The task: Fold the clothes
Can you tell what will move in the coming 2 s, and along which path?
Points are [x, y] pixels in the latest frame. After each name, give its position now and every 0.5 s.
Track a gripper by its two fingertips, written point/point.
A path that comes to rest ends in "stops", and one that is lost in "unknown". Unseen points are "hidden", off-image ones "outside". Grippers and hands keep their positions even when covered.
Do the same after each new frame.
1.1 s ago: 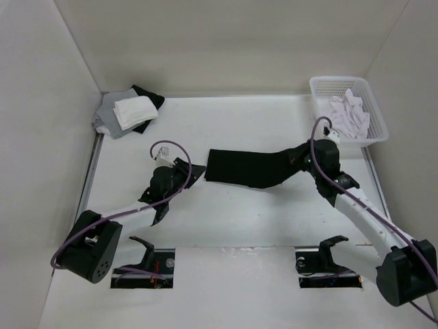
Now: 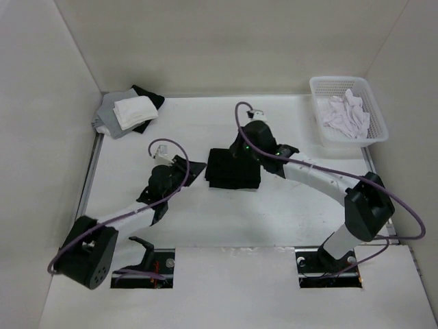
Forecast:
robot's left gripper: [202, 166]/[205, 164] [216, 174]/[219, 172] [215, 171]/[217, 169] [194, 156]/[201, 153] [168, 169]/[177, 164]
robot's right gripper: [230, 148]/[230, 148] [227, 158]/[227, 158] [228, 148]/[228, 148] [254, 123]/[258, 126] [285, 148]/[295, 155]

